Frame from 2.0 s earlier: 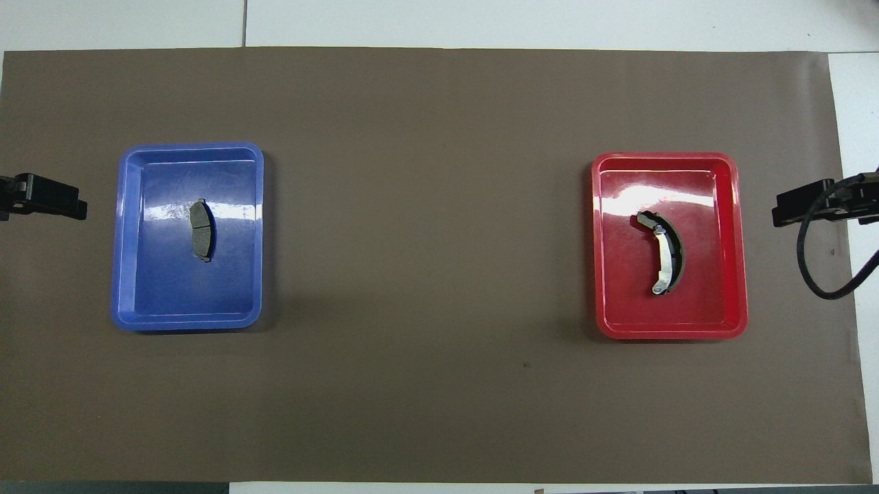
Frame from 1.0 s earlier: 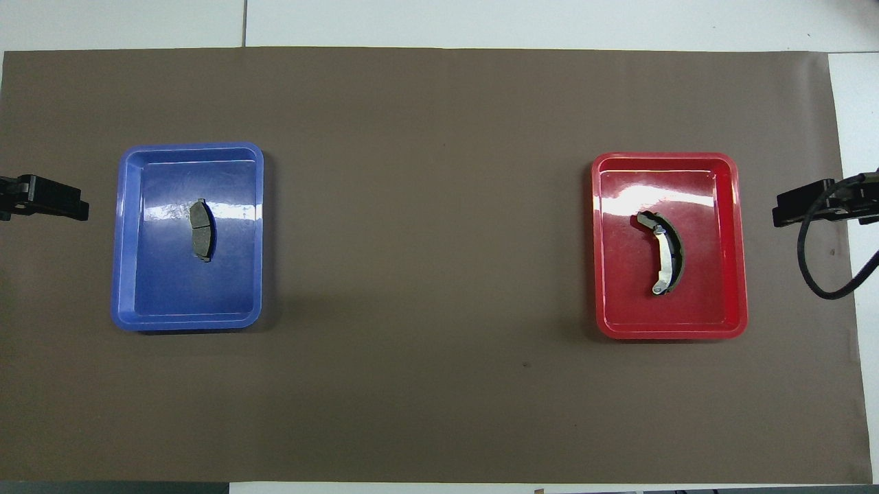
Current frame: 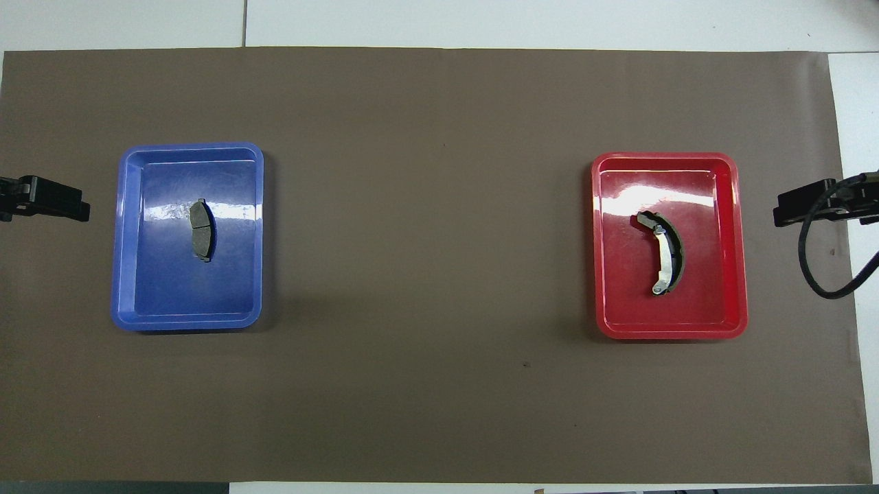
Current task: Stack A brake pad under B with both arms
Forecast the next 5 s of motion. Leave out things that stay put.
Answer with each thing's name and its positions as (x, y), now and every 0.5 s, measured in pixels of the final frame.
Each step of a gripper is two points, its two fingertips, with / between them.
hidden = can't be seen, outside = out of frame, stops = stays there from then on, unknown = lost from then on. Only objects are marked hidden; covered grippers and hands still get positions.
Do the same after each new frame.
small dark brake pad: (202, 231) (202, 231) (202, 231) (202, 231) (202, 231) (202, 230) (198, 229) (216, 210) (354, 232) (404, 240) (416, 240)
robot's left gripper: (79, 211)/(5, 211) (86, 211)/(13, 212) (144, 221)/(83, 223) (203, 223)/(151, 224) (216, 228)/(167, 230) (217, 230)/(178, 233) (206, 228)/(186, 230) (228, 209)/(207, 208) (367, 230)/(346, 229) (426, 242)/(407, 241) (408, 223)/(363, 223)
robot's right gripper: (863, 214)/(781, 217) (863, 214)/(781, 217) (863, 214)/(781, 217) (863, 214)/(781, 217) (863, 214)/(781, 217) (863, 214)/(781, 217) (863, 214)/(781, 217) (862, 214)/(781, 217) (815, 205)/(743, 208) (718, 226)/(665, 229) (691, 240)/(644, 244)

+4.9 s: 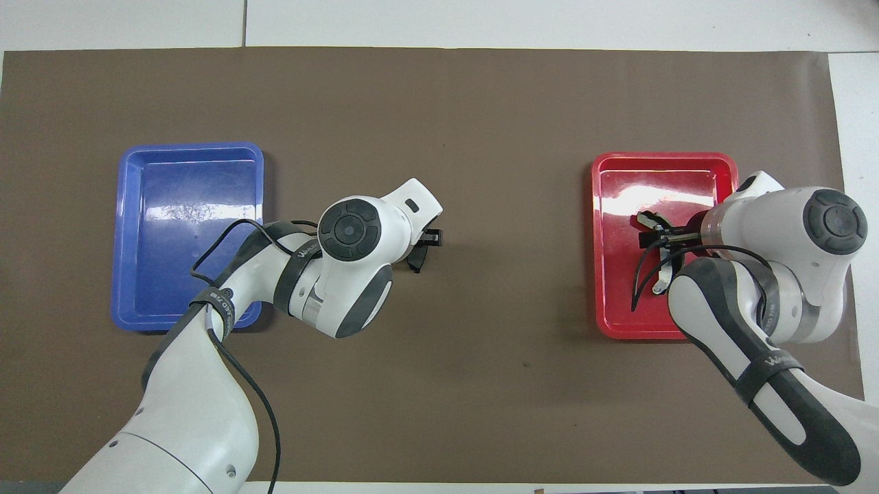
curved brake shoe: (665, 252) (665, 253) (661, 256) (586, 243) (495, 233) (450, 240) (425, 244) stops
robot's left gripper: (424, 235)/(387, 233) (317, 201)/(266, 200) (173, 197)/(115, 188) (87, 226)/(19, 219) (69, 234)/outside stops
robot's right gripper: (696, 237)/(647, 240) (688, 243)/(642, 248) (674, 252)/(653, 255) (639, 219)/(616, 222) (503, 231)/(480, 232) (455, 235)/(433, 235) (442, 243)/(420, 243) (440, 240)/(418, 241) (439, 239)/(418, 240) (450, 240)/(409, 242) (490, 203)/(439, 204)

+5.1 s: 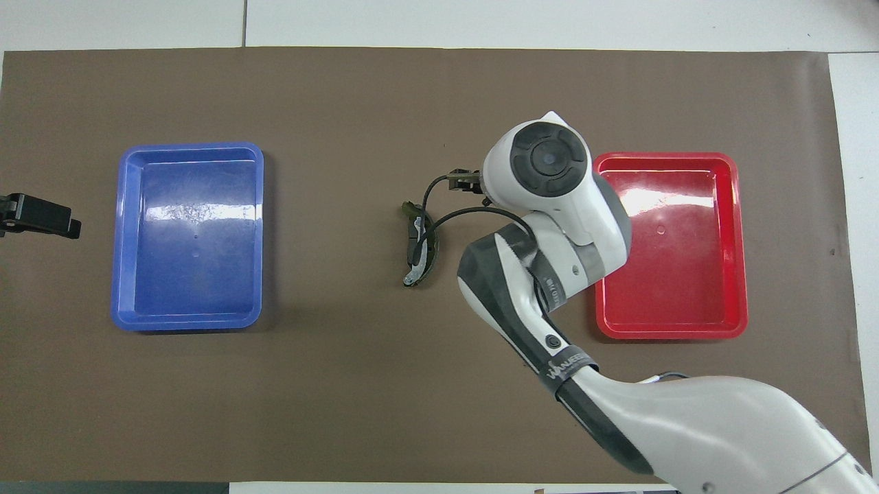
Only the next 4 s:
robot's right gripper: (527, 187)/(474, 184) (673, 184)/(610, 177) (846, 199)/(769, 191) (867, 215)/(785, 210) (878, 211)/(794, 207) (868, 220)/(785, 212) (863, 220)/(781, 212) (859, 219)/(777, 213) (862, 213)/(779, 209)

